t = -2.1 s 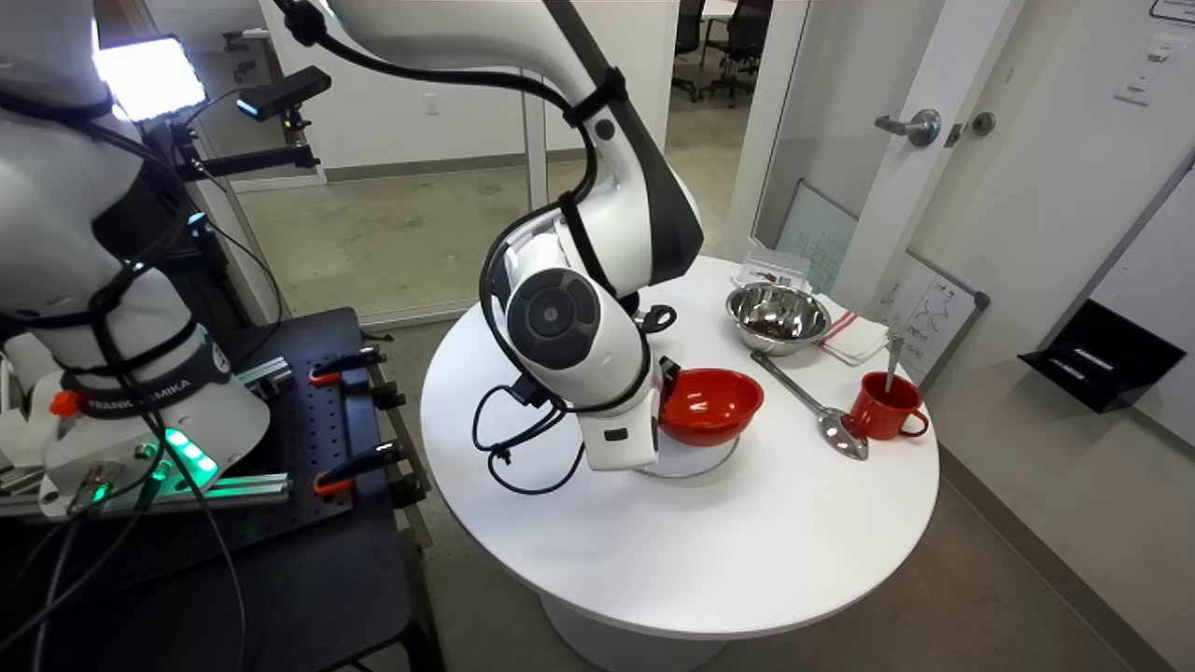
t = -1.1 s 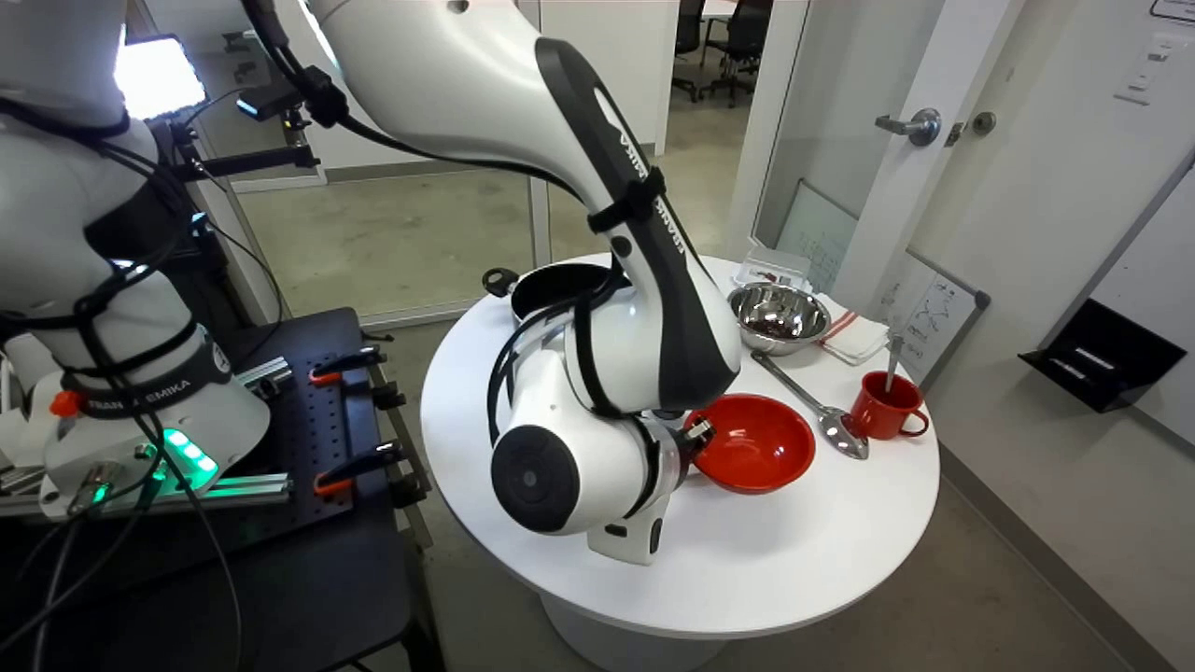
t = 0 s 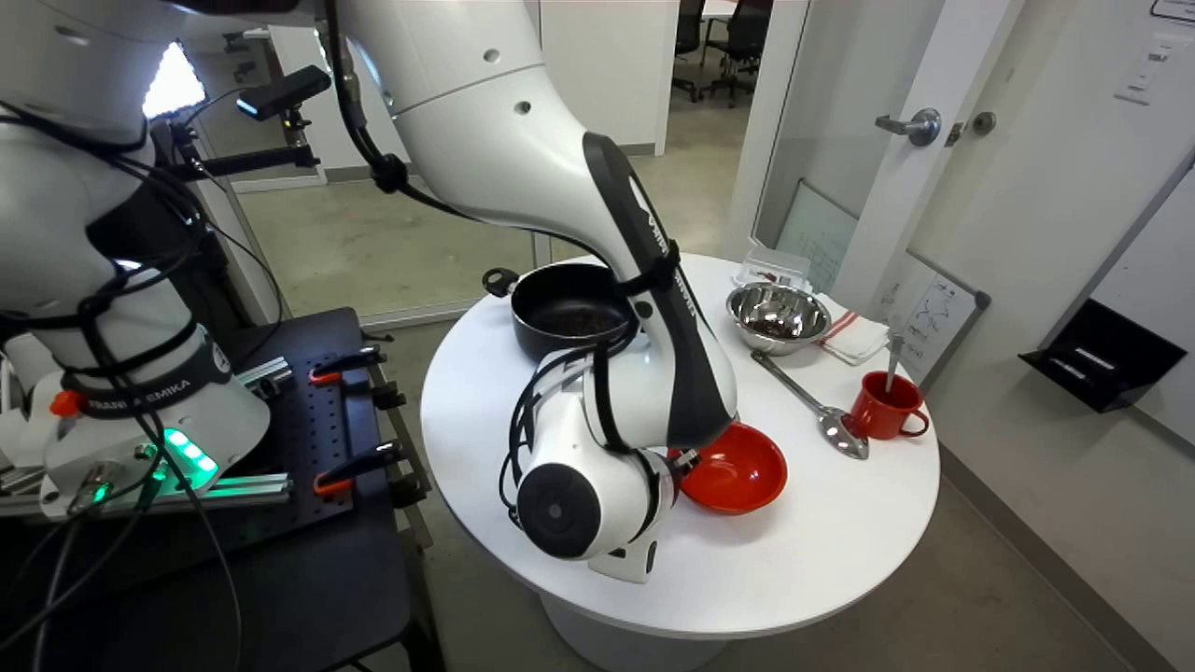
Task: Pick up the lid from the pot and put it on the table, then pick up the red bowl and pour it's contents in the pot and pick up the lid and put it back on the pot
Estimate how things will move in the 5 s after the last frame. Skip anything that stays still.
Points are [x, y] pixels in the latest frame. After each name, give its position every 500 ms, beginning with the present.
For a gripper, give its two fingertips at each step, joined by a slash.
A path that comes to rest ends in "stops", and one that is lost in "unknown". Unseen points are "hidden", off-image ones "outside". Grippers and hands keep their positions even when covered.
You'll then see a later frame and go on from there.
red bowl: [728, 469] [731, 480] [733, 491] [736, 502] stops
gripper: [669, 478]/[673, 475] [674, 497]/[678, 494] [671, 506]/[681, 499] [665, 510]/[704, 479] [670, 442]/[703, 388] [635, 359]/[649, 309] [634, 380]/[629, 340] [648, 388]/[635, 351] [624, 388]/[606, 353] [613, 353]/[585, 321] [633, 351]/[600, 323]

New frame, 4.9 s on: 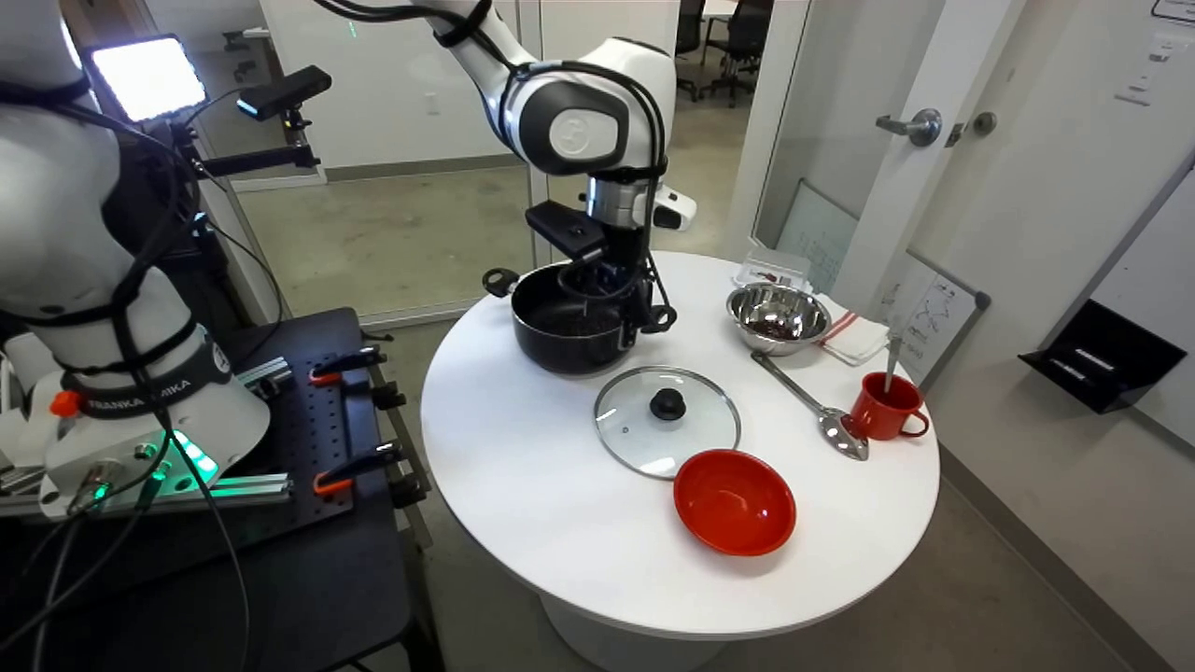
gripper: [626, 347]/[594, 318] [645, 360]/[612, 331] [670, 347]/[634, 321] [674, 348]/[638, 321] [673, 339]/[641, 312] [679, 364]/[654, 335] [679, 374]/[665, 338] [678, 381]/[669, 344] [676, 393]/[669, 357] [679, 409]/[674, 374] [678, 417]/[674, 382]

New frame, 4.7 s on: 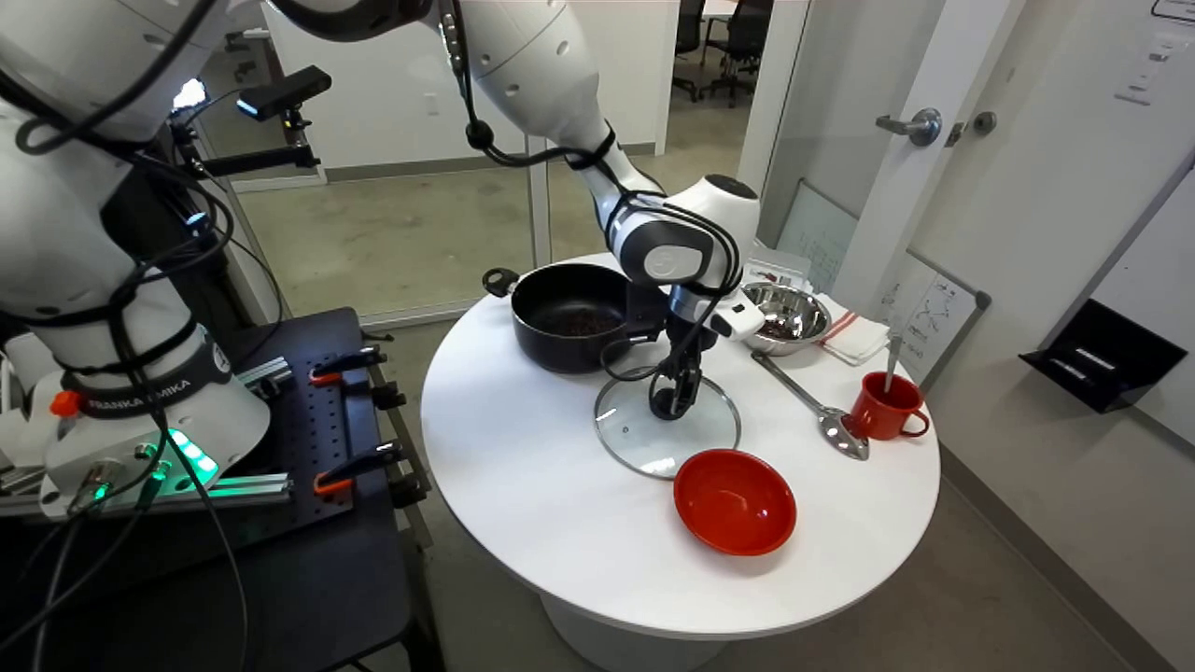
gripper: [678, 412]/[673, 377] [678, 418]/[674, 383] [675, 415]/[670, 381] [678, 417]/[673, 382] [678, 416]/[674, 387] [677, 418]/[672, 388] [682, 413]/[679, 396] [680, 408]/[680, 407] [683, 414]/[682, 397] [678, 413]/[679, 380] [670, 413]/[674, 380]

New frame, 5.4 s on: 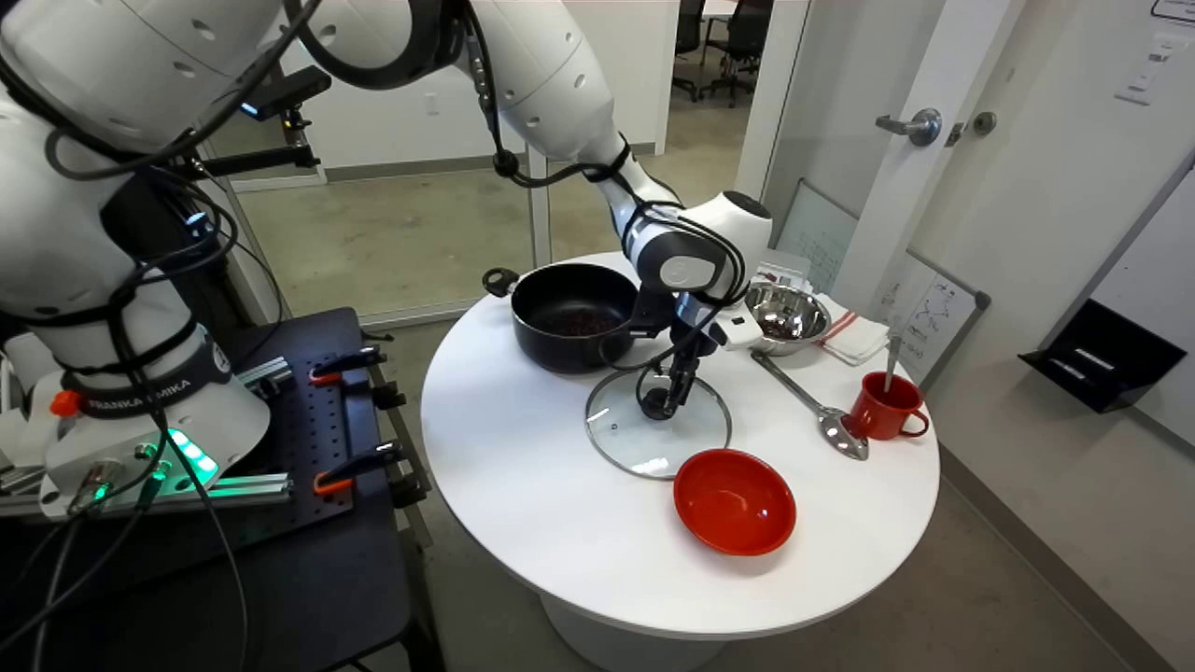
gripper: [669, 412]/[674, 380] [661, 424]/[667, 391] [644, 435]/[654, 399] [634, 426]/[643, 387] [642, 420]/[650, 381] [637, 421]/[645, 383] [642, 422]/[649, 385] [654, 429]/[660, 392] [656, 420]/[660, 399] stops

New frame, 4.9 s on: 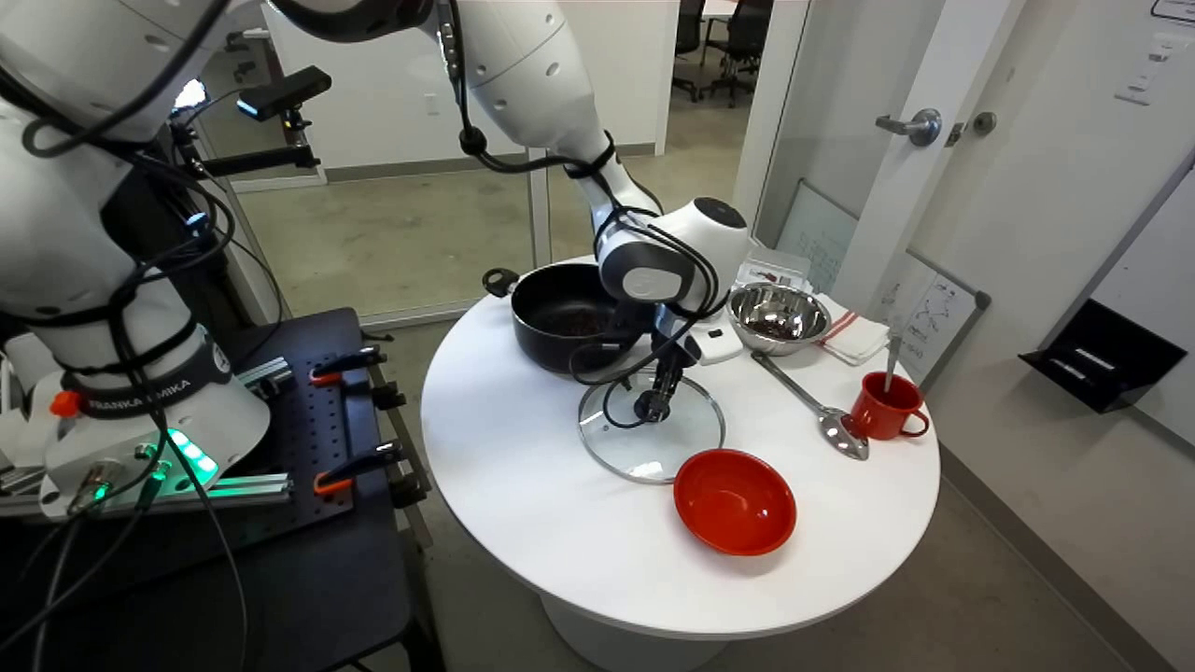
glass lid with black knob: [652, 426] [650, 426] [646, 421] [638, 409] [629, 398] [629, 387] [619, 363] [596, 328] [591, 323] stops
gripper: [655, 418]/[660, 399] [655, 418]/[661, 399] [654, 416]/[660, 396] [643, 403]/[650, 384] [633, 392]/[640, 372] [634, 382]/[641, 362] [623, 360]/[629, 342] [600, 316]/[604, 299] stops

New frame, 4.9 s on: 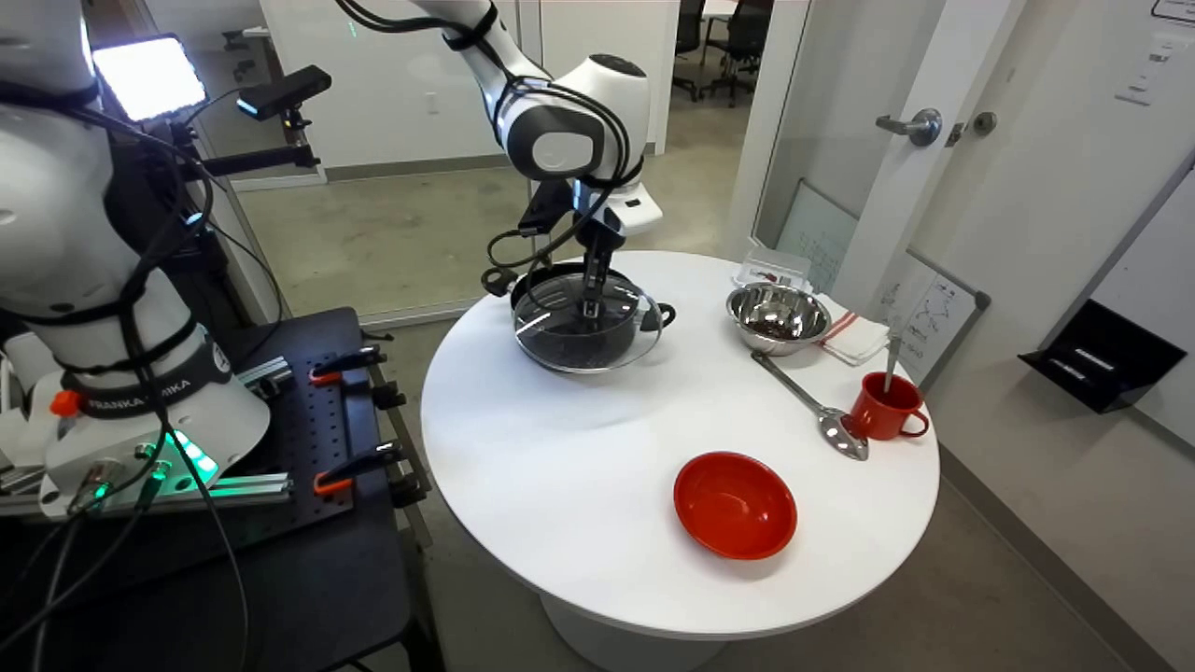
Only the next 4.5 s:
glass lid with black knob: [588, 321] [585, 326] [581, 308] [579, 291] [579, 283] [578, 282] [575, 281] [572, 280] [576, 283] [580, 291]
gripper: [592, 314]/[596, 298] [589, 321]/[593, 304] [594, 304]/[595, 289] [584, 279]/[582, 266] [587, 271]/[584, 258] [586, 270]/[583, 257] [582, 267]/[578, 254] [580, 268]/[577, 255] [584, 272]/[581, 259] [587, 281]/[584, 268]

